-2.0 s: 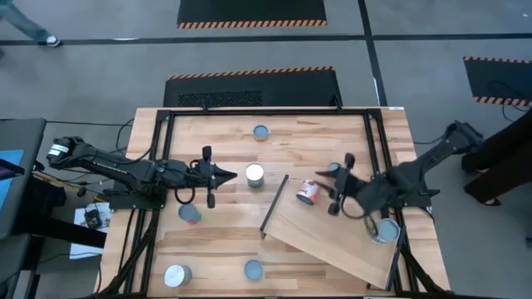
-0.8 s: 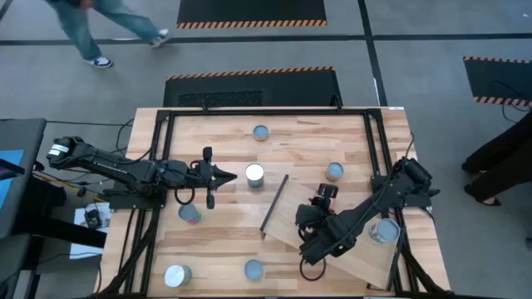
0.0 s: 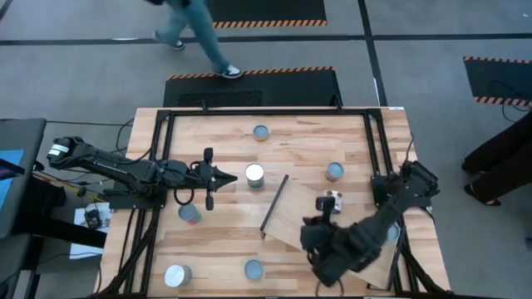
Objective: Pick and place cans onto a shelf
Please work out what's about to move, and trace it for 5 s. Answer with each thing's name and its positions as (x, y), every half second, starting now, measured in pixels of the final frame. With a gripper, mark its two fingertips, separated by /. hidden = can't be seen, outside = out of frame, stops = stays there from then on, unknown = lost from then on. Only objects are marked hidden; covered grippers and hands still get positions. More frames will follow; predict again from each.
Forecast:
red and white can: (332, 202) (329, 201) (326, 200) (324, 201) (323, 203) (323, 206) (324, 217) (329, 221) (332, 219) (327, 215) (327, 213)
robot's right gripper: (305, 219)/(305, 218) (325, 230)/(326, 224) (339, 217)/(343, 207) (334, 212)/(342, 201) (332, 207)/(338, 199) (333, 202)/(333, 201) (333, 210)/(333, 209) (342, 218)/(343, 217) (350, 216)/(350, 214) (343, 214)/(344, 211) (339, 209)/(341, 204)

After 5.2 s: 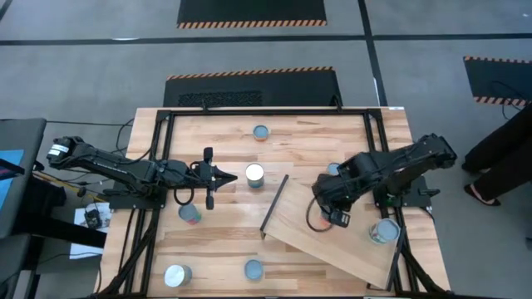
red and white can: (328, 215) (330, 215) (330, 215) (333, 216) hidden hidden hidden hidden hidden (352, 221) (352, 221)
robot's right gripper: (337, 207)/(338, 201) (330, 212)/(330, 211) (326, 211)/(326, 211) (334, 217)/(334, 216) (348, 219)/(348, 218) (349, 220)/(349, 219) (351, 218)/(351, 217) (352, 218)/(352, 217) (345, 216)/(345, 215) (312, 198)/(312, 198) (306, 171)/(306, 171)

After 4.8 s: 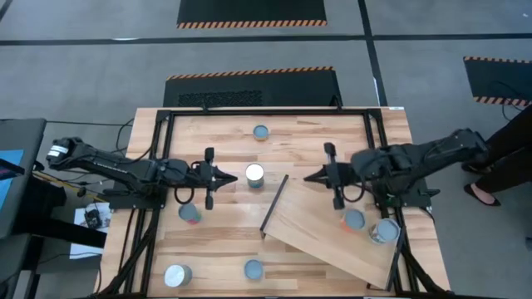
teal can with shiny lid: (254, 175) (254, 175) (254, 175) (252, 166) (269, 174) (291, 187) (313, 200) (319, 205) stops
robot's left gripper: (238, 178)/(238, 178) (248, 179)/(248, 181) (255, 176)/(255, 181) (253, 174)/(253, 174) (261, 168)/(261, 168) (289, 186)/(289, 186) (311, 204)/(311, 204) (321, 214)/(321, 214) (323, 210)/(323, 211) (323, 210)/(322, 214) (302, 197)/(301, 198)
robot's right gripper: (304, 180)/(304, 179) (305, 173)/(305, 172) (306, 176)/(306, 175) (307, 175)/(307, 174) (320, 157)/(320, 157) (332, 154)/(332, 153) stops

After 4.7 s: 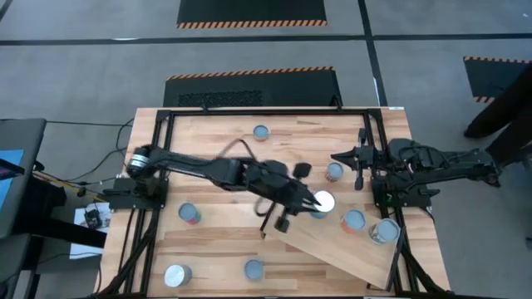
short orange can: (261, 133) (261, 133) (261, 133) (261, 133) (261, 133) (261, 133) (262, 132) (253, 124) (248, 127) (264, 156) (286, 182)
robot's left gripper: (320, 205)/(318, 210) (293, 192)/(293, 192) (261, 142)/(261, 142) (240, 128)/(240, 128) (251, 132)/(251, 132) (256, 133)/(256, 136) (260, 134)/(260, 138) (256, 131)/(256, 131) (249, 127)/(249, 127) (265, 164)/(265, 164) (285, 192)/(285, 192)

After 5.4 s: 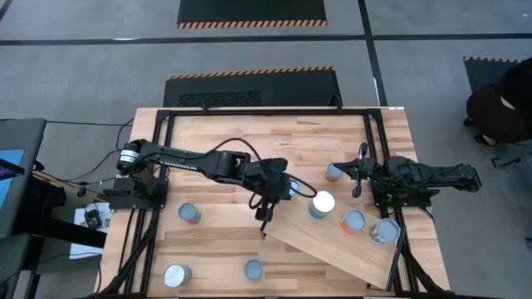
short orange can: (291, 189) (293, 193) (294, 197) stops
robot's left gripper: (290, 198)/(290, 198) (297, 206)/(297, 206) (297, 206)/(297, 206) (297, 204)/(296, 207) (297, 199)/(297, 200) (293, 201)/(293, 201) (296, 197)/(296, 197) (296, 198)/(296, 198) (268, 187)/(268, 187) (215, 187)/(215, 187) (194, 204)/(195, 208)

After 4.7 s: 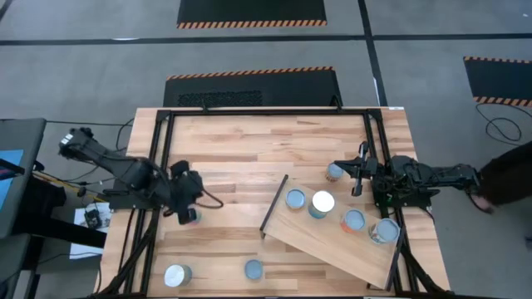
pink and green can: (190, 213) hidden hidden hidden hidden (163, 216) (161, 216) (190, 225) (218, 234) (250, 232) (283, 222)
robot's left gripper: (203, 195)/(203, 195) (194, 207)/(195, 213) (192, 209)/(194, 217) (190, 212)/(190, 213) (188, 221)/(189, 226) (175, 223)/(173, 233) (171, 223)/(171, 224) (181, 224)/(181, 224) (217, 233)/(217, 233) (257, 219)/(257, 219) (291, 210)/(291, 210)

